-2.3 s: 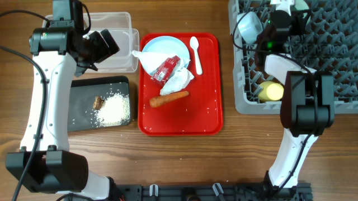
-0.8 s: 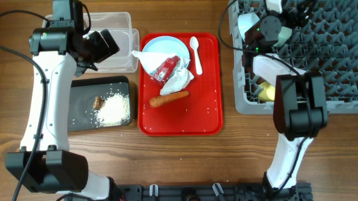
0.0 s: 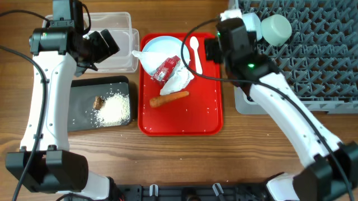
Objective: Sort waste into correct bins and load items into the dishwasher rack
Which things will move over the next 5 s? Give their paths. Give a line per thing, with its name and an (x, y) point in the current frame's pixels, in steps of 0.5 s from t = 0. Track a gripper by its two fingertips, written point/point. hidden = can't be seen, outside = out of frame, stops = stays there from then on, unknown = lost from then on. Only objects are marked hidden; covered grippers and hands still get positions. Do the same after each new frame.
orange carrot: (168, 99) (168, 99) (168, 99) (166, 103) (164, 108) (160, 111) (146, 108) (132, 106) (120, 104) (120, 104) hidden
robot's left gripper: (89, 64)/(115, 48) (92, 62)/(117, 47) (167, 87)/(183, 93) (162, 89)/(177, 97) (166, 104)/(169, 106) (162, 110)/(166, 112) (119, 95)/(124, 95) (111, 110)/(122, 106) (110, 101)/(125, 96) (154, 53)/(180, 58) (156, 64)/(174, 68)
robot's right gripper: (212, 43)/(242, 37) (210, 55)/(238, 54) (255, 48)/(284, 55) (255, 51)/(284, 58) (255, 51)/(284, 58) (255, 49)/(284, 56) (255, 48)/(284, 55) (256, 48)/(285, 55) (256, 48)/(285, 55) (255, 51)/(283, 58) (254, 52)/(283, 59)

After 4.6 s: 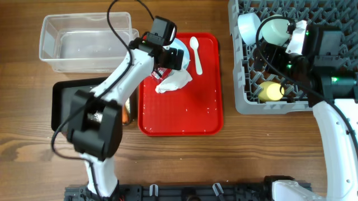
red wrapper: (165, 68) (165, 67) (162, 62) hidden (100, 49) (100, 49) (100, 49) (100, 49) (100, 49) hidden hidden
pointed white napkin: hidden (159, 59) (165, 54) (124, 31) (88, 49) (88, 49) (88, 49) (88, 49) (88, 49) hidden hidden
crumpled white napkin: (175, 80) (175, 84) (176, 83) (176, 83) (176, 83) (176, 83) (178, 82) (159, 52) (120, 11) (115, 22) (109, 33)
robot's left gripper: (153, 55)/(177, 60) (161, 65)/(169, 67) (167, 56)/(167, 56) (101, 15)/(103, 15) (87, 30)/(113, 25) (162, 73)/(183, 80) (165, 91)/(180, 96) (167, 96)/(167, 96) (115, 26)/(115, 26) (83, 38)/(110, 31) (92, 56)/(122, 46)
robot's right gripper: (254, 52)/(283, 59) (254, 53)/(283, 59) (254, 53)/(283, 59) (254, 53)/(283, 60) (254, 55)/(283, 61) (254, 55)/(283, 61) (254, 56)/(283, 63) (254, 56)/(283, 63) (254, 57)/(282, 63) (253, 57)/(282, 63) (199, 32)/(224, 33)

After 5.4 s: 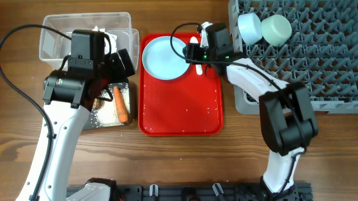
light blue plate: (166, 58) (165, 63) (187, 55) (243, 28) (291, 8) (303, 21) (315, 33) (317, 36) stops
white plastic spoon: (196, 55) (196, 55) (196, 55) (196, 55) (196, 55) (196, 55) (196, 55) (196, 55) (198, 58) (203, 64) (207, 71)
robot's right gripper: (184, 51)/(197, 51) (181, 60)/(191, 59) (188, 62)/(189, 62) (228, 28)/(229, 28) outside (345, 16)/(346, 16) (330, 12)/outside (229, 6)/(261, 1) (188, 48)/(209, 45) (190, 53)/(196, 52) (205, 68)/(206, 68)

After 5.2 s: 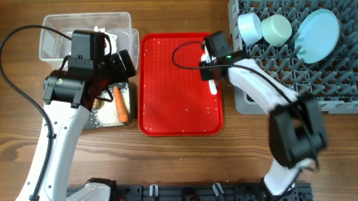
white plastic spoon: (209, 74) (232, 78) (250, 80) hidden hidden hidden hidden hidden hidden hidden hidden
robot's left gripper: (100, 72)/(129, 62) (100, 72)/(129, 62) (100, 72)/(129, 62) (100, 72)/(129, 62) (100, 72)/(129, 62) (100, 72)/(129, 62) (100, 72)/(129, 62) (99, 55)/(128, 48) (97, 98)/(124, 100) (94, 107)/(122, 105) (94, 107)/(122, 105)
robot's right gripper: (208, 69)/(209, 69) (274, 48)/(277, 48) (243, 64)/(262, 64) (267, 68)/(303, 67) (296, 91)/(341, 94) (251, 104)/(282, 99) stops

